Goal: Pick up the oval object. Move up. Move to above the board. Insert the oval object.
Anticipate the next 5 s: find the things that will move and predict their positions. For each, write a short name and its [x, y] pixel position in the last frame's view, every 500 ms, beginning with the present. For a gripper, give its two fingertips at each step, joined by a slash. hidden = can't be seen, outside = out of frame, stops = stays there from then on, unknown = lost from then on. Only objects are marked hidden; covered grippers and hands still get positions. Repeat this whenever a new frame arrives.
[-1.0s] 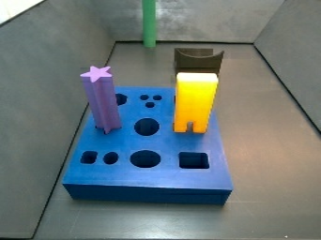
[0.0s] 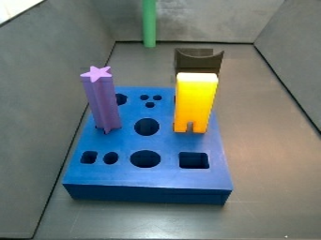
green oval peg: [149, 23] [149, 23] [149, 23] [149, 23] [150, 22] [150, 20] [149, 16] [147, 10] [145, 5] [146, 7] [149, 10]
gripper: outside outside [165, 5]/[140, 3] [157, 7]/[146, 7] [156, 5]/[145, 5] [157, 4]/[146, 4] outside outside outside outside outside

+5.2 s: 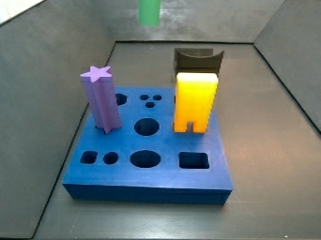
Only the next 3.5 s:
green oval peg: [149, 12] [151, 17] [151, 22] [149, 37] [146, 74] [143, 107] [140, 113] [141, 127]
gripper: outside outside outside outside [166, 30]/[132, 29] [159, 78]/[127, 77] [155, 85]/[123, 84] [160, 113]/[130, 112]

